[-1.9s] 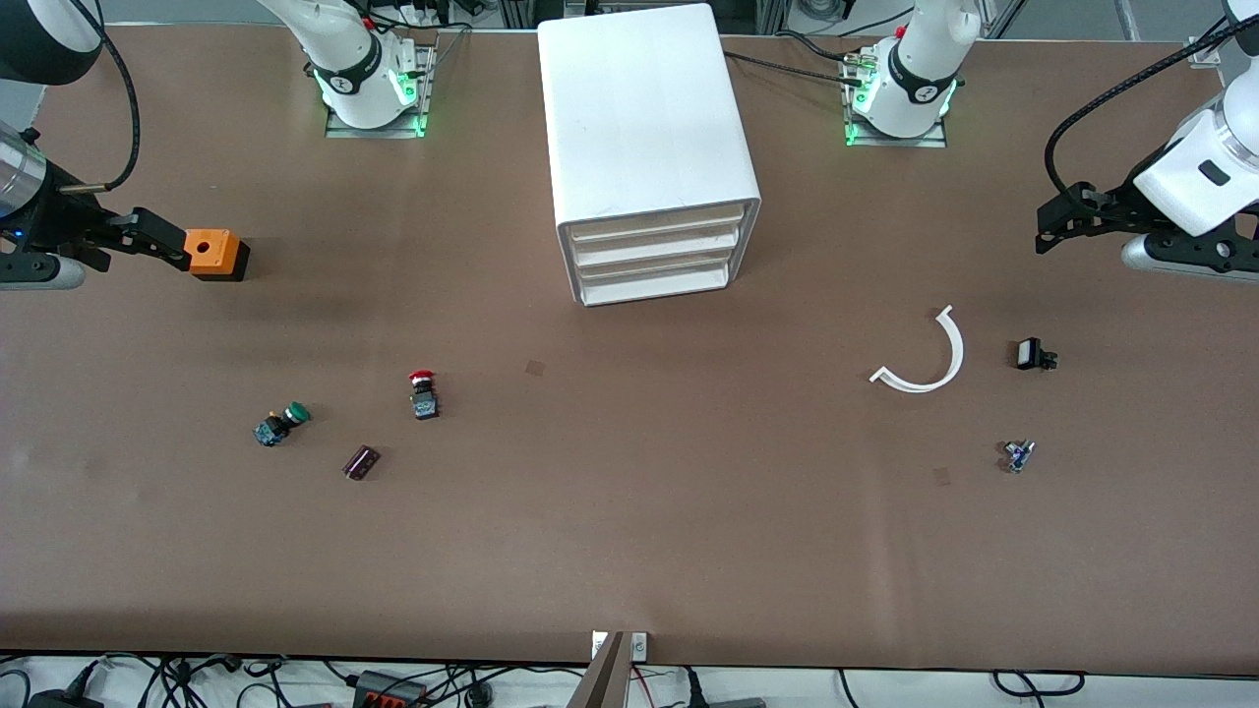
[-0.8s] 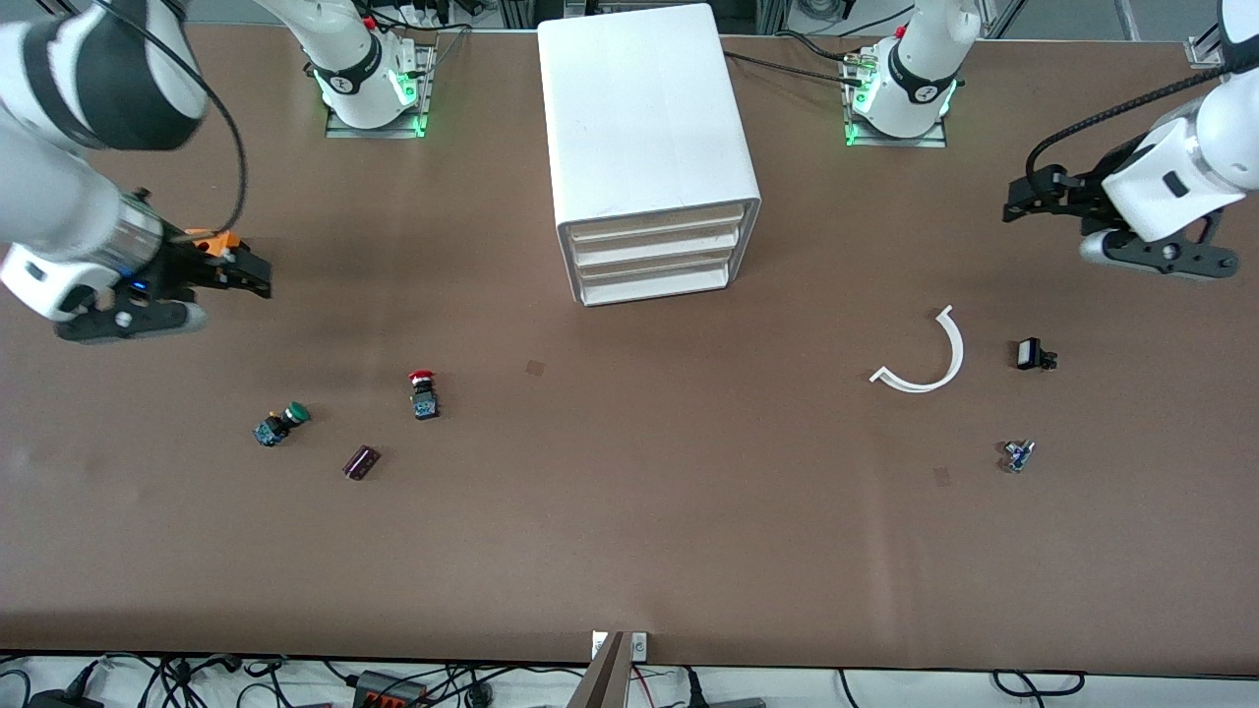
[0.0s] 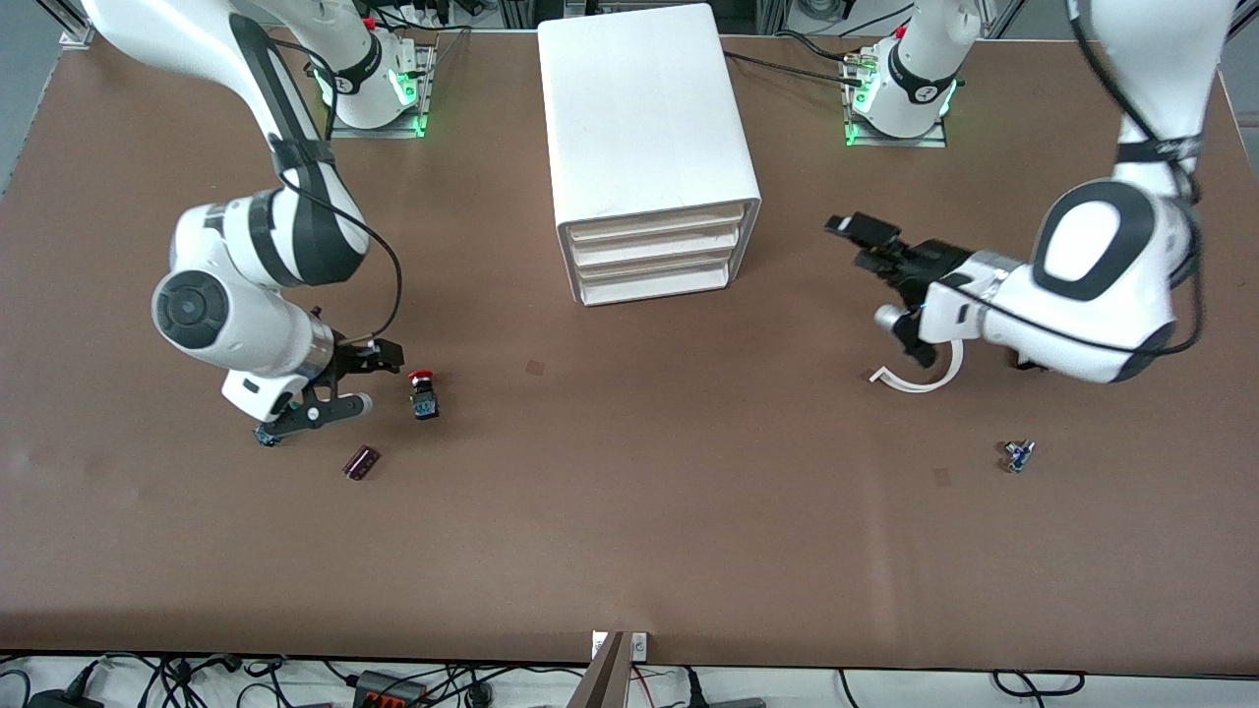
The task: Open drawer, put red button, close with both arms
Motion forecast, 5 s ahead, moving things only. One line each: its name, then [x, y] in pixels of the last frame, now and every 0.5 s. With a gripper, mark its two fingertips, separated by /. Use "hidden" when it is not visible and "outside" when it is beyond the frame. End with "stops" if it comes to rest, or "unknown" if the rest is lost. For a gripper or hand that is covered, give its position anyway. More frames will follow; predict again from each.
red push button: [423, 393] [423, 393] [423, 393] [423, 393] [420, 398] [435, 389] [493, 362] [594, 315] [651, 287] hidden hidden
white drawer: [657, 228] [657, 228] [657, 228] [657, 228] [658, 244] [663, 267] [667, 281] stops
robot's left gripper: [827, 222]/[853, 255] [726, 240]/[738, 276] [705, 249]/[710, 282] [694, 237]/[695, 258] [692, 249]/[692, 255] [708, 313]/[708, 319] [723, 322]/[730, 348] [781, 306]/[819, 335] [870, 338]/[928, 360] [891, 369]/[948, 385] [888, 370]/[945, 387]
robot's right gripper: [335, 382]/[392, 368] [371, 398]/[424, 385] [392, 410]/[442, 397] [410, 406]/[435, 400] [407, 414]/[429, 408] [392, 425]/[417, 418] [477, 391]/[503, 381] [569, 352]/[596, 342] [636, 322]/[661, 313] [651, 308]/[674, 300] [644, 307]/[673, 297]

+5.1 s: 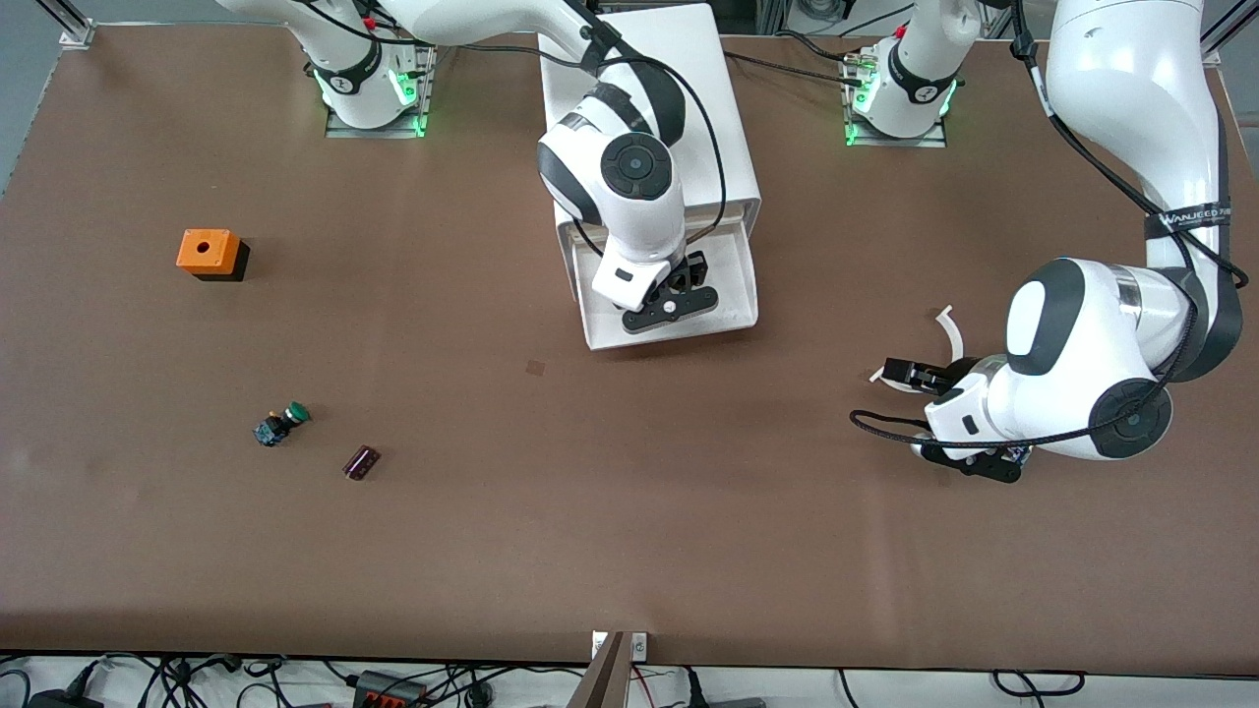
white drawer: [667, 281] [667, 281] [667, 281] [666, 277] [662, 258] [658, 238] stops
robot's left gripper: [888, 370]/[945, 387] [869, 381]/[926, 394] [750, 383]/[806, 390] [670, 357]/[724, 354] [653, 333]/[706, 329] [642, 285]/[693, 281] [646, 263]/[699, 258] [647, 261]/[699, 255] [698, 302]/[755, 296] [871, 313]/[936, 313] [1002, 274]/[1080, 288]
robot's right gripper: [638, 307]/[679, 295] [568, 331]/[633, 324] [384, 352]/[455, 359] [244, 386]/[315, 391] [185, 387]/[256, 396] [119, 368]/[188, 375] [62, 317]/[139, 320] [80, 302]/[155, 304] [89, 288]/[164, 290] [88, 294]/[163, 296] [77, 293]/[152, 296]

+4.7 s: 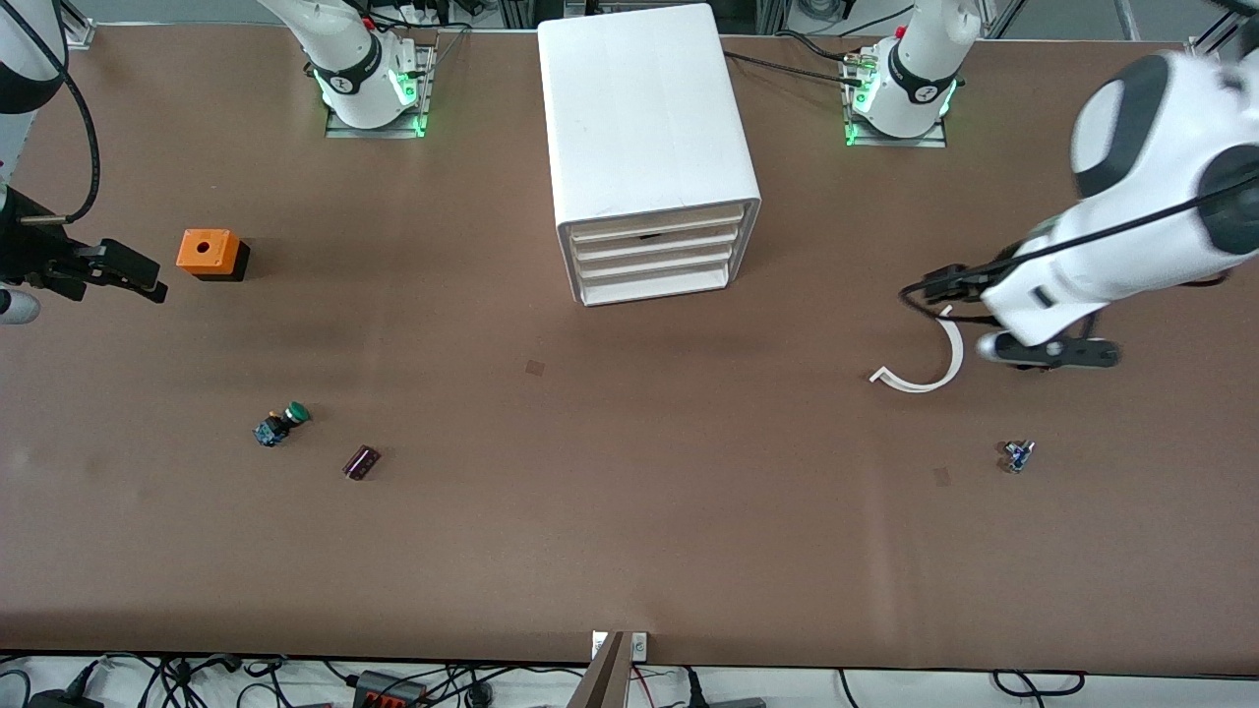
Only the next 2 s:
robot's left gripper: [930, 297]/[999, 303] [1011, 269]/[1092, 282] [1033, 282]/[1114, 291] [1043, 266]/[1123, 274] [1040, 265]/[1120, 273]
robot's right gripper: [84, 294]/[159, 296] [73, 293]/[148, 296] [74, 279]/[150, 282] [82, 267]/[157, 269] [83, 268]/[157, 270]

